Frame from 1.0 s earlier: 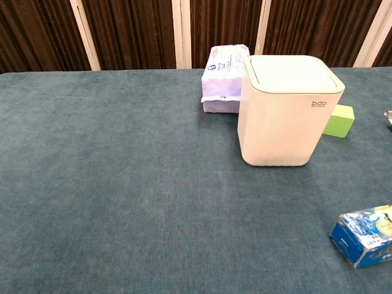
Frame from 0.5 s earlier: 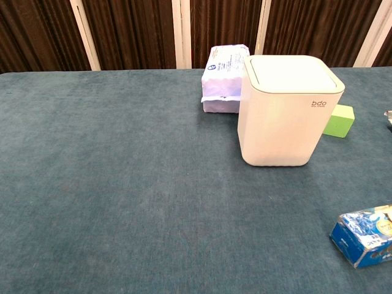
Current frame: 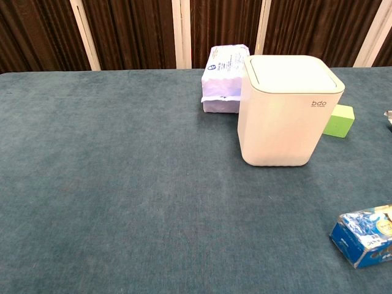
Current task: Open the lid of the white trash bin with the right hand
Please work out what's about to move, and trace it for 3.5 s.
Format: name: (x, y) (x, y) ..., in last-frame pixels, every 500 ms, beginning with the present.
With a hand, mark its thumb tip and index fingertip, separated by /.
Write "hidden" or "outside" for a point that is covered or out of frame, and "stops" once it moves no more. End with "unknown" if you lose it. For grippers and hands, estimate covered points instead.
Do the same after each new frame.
white trash bin lid: (292, 73) (292, 73) (292, 73) (292, 73) (292, 73) (292, 74) (293, 54) (290, 42)
right robot hand: outside outside (384, 78)/(337, 50) (369, 81)/(321, 61) (363, 85)/(315, 75) (360, 91)/(314, 85) (366, 89)/(327, 48) outside

